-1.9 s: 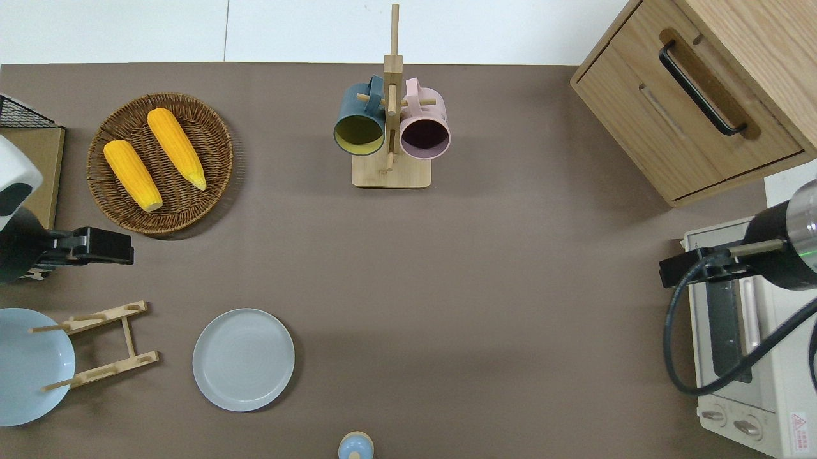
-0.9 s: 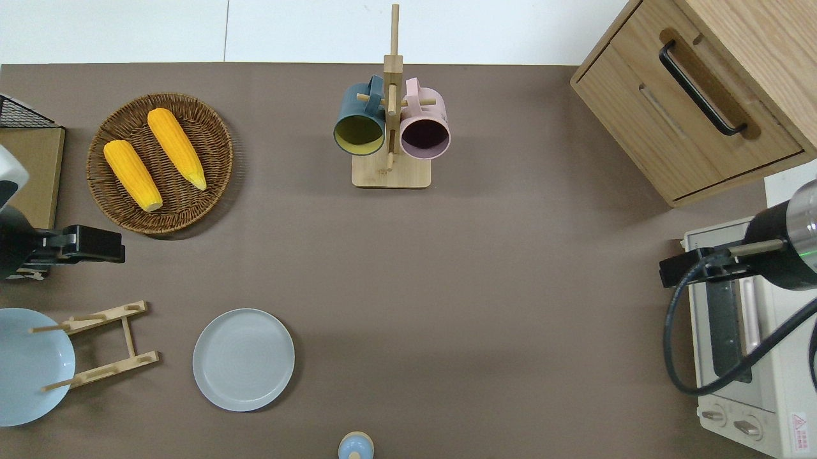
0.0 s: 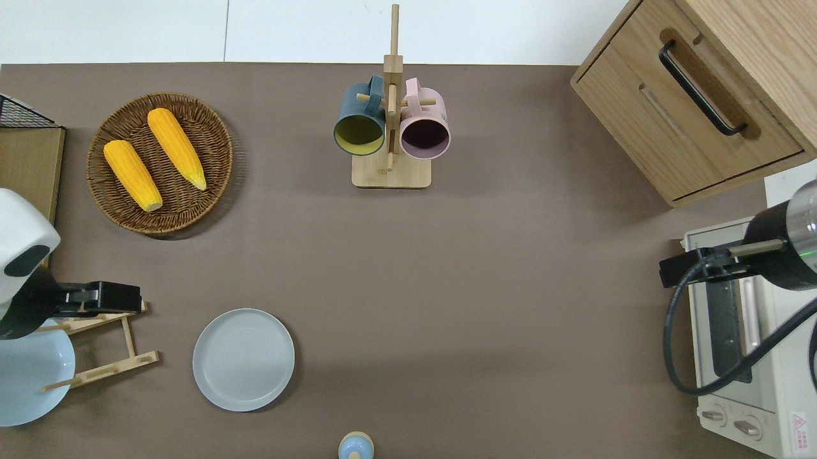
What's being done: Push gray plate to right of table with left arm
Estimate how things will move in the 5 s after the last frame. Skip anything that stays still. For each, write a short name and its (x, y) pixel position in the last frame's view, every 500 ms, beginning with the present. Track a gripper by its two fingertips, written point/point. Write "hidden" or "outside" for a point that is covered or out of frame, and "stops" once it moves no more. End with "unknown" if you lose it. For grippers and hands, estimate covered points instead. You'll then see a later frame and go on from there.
robot's left gripper: (135, 303)/(63, 310) (144, 328)/(74, 334) (162, 335)/(97, 341) (185, 346)/(125, 351) (198, 350)/(142, 355) (205, 355)/(152, 358) (210, 358)/(159, 361) (214, 352)/(167, 355) (219, 352)/(172, 356) stops

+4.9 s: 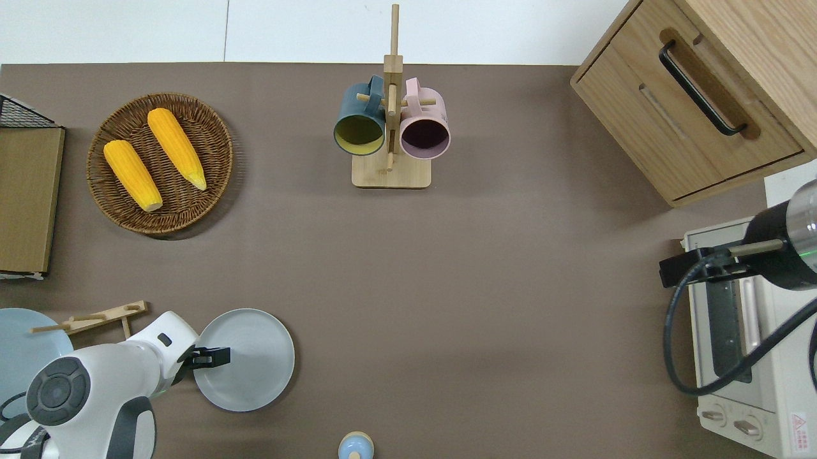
gray plate: (244, 360) (244, 359) (245, 357) (254, 353) (268, 350) (290, 347) (314, 345) (358, 340) (396, 338) (433, 337) (472, 339)
robot's left gripper: (220, 355)/(174, 358) (215, 354)/(185, 356) (202, 353)/(198, 353) (202, 353)/(201, 353) (219, 351)/(218, 351) (243, 349)/(241, 349) (268, 346)/(266, 346) (307, 340)/(305, 340) (345, 338)/(343, 338) (383, 337)/(381, 338) (425, 342)/(424, 342)

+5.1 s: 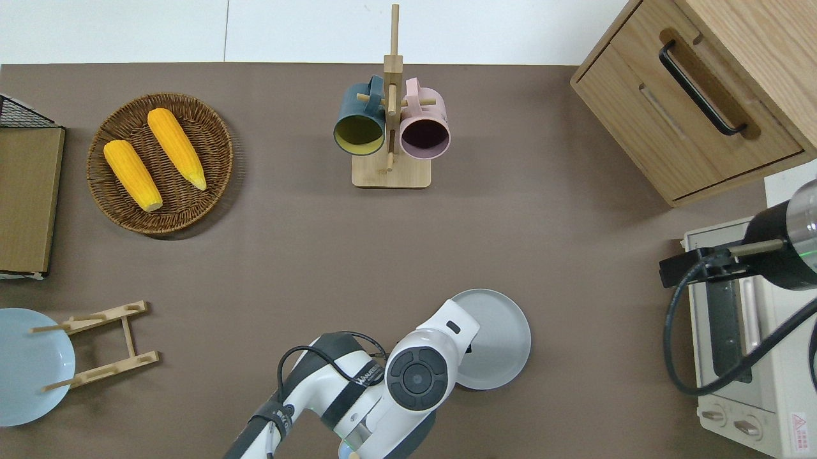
gray plate: (483, 339) (512, 340) (527, 340) stops
robot's left gripper: (434, 342)/(432, 342) (464, 345)/(463, 345) (481, 346)/(480, 346) (485, 345)/(477, 346) (503, 342)/(460, 347) (498, 336)/(452, 343) (461, 320)/(413, 324) (411, 313)/(359, 314) (320, 315)/(262, 311) (215, 325)/(154, 318) (135, 334)/(73, 325)

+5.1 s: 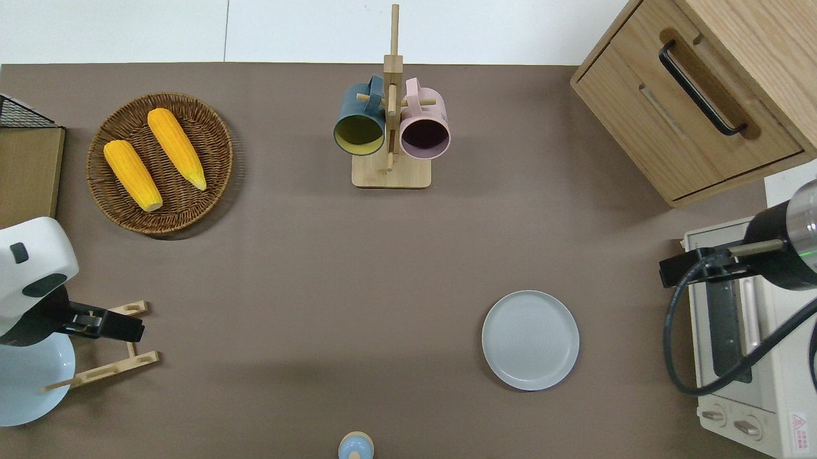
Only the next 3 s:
robot's left gripper: (129, 335)/(66, 326) (102, 326)/(35, 317) (71, 308)/outside (79, 307)/(3, 299) (99, 295)/(28, 289) (102, 293)/(31, 289) (101, 288)/(27, 293)

